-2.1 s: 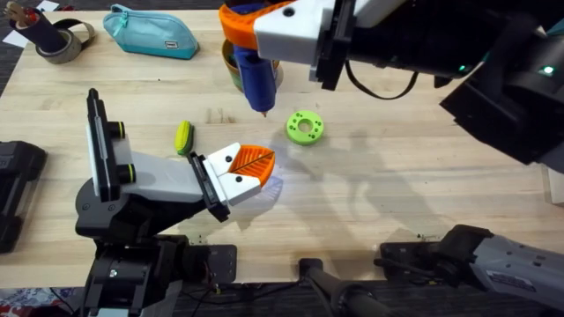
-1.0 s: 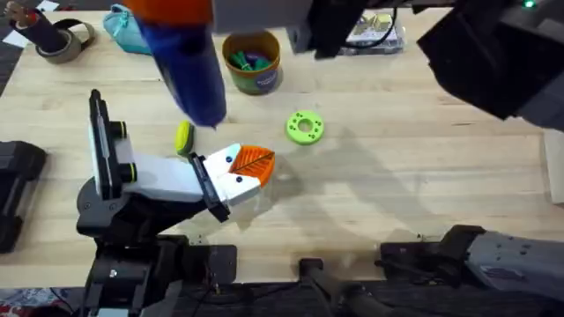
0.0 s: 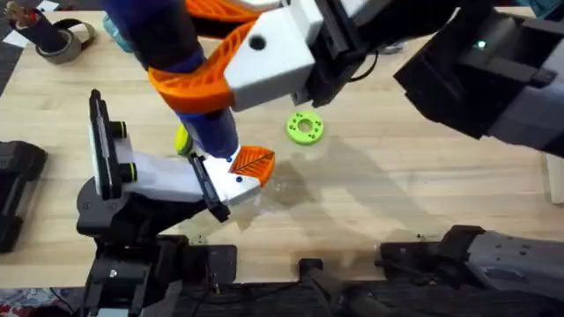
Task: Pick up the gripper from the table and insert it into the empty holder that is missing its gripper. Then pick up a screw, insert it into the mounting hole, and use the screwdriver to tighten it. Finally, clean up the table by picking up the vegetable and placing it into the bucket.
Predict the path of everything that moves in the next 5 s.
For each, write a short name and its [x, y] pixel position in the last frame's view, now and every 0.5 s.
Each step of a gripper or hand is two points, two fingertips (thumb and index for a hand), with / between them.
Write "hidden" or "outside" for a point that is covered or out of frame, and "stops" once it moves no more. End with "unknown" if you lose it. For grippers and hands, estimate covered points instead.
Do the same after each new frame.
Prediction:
blue electric screwdriver: [177, 64] [177, 67] [179, 72] [179, 75] [179, 75] [181, 77] [183, 78] [184, 80] [185, 81] [182, 73] [181, 48]
right gripper: [148, 72]/[157, 16] [149, 75]/[157, 21] [151, 79]/[158, 28] [156, 85]/[162, 36] [155, 85]/[161, 37] [158, 86]/[164, 39] [161, 87]/[167, 41] [163, 89]/[169, 43] [164, 90]/[170, 45] [159, 81]/[167, 36] [148, 41]/[160, 12]

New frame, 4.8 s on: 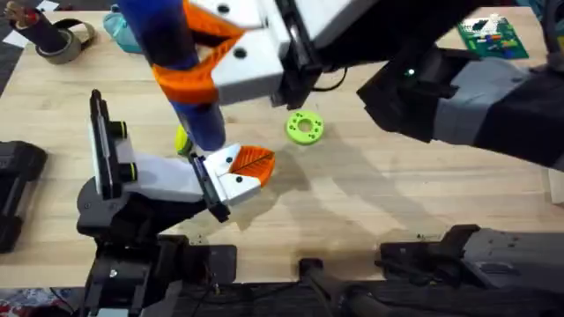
blue electric screwdriver: [177, 61] [188, 28] [292, 35] [366, 52] [389, 86] [384, 104] stops
left gripper: [273, 151]/[275, 154] [273, 151]/[275, 154] [273, 151]/[275, 154] [273, 151]/[275, 154] [273, 151]/[275, 154] [273, 151]/[275, 154] [260, 132]/[284, 165] [232, 98]/[273, 130] [211, 55]/[259, 66] [211, 57]/[259, 66] [211, 62]/[259, 70]
right gripper: [152, 68]/[161, 20] [143, 0]/[159, 0] [259, 15]/[280, 2] [340, 53]/[357, 21] [364, 88]/[376, 69] [357, 109]/[369, 88] [372, 92]/[388, 43] [378, 64]/[407, 9] [375, 68]/[405, 16] stops

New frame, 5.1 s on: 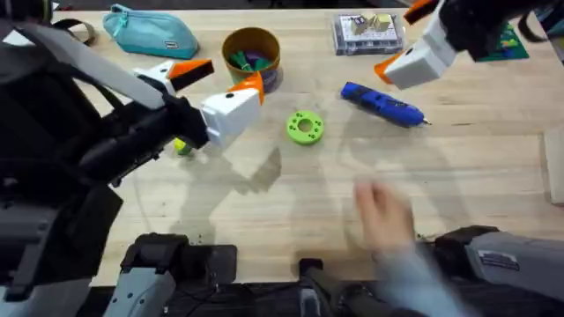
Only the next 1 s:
blue electric screwdriver: [384, 104] [384, 102] [368, 130]
left gripper: [211, 63]/[259, 71] [201, 71]/[248, 81] [188, 78]/[236, 86]
right gripper: [374, 70]/[404, 18] [389, 77]/[432, 28] [397, 86]/[450, 47]
hand on the right: [359, 190]/[368, 180] [370, 107]/[382, 86] [355, 131]/[374, 120]

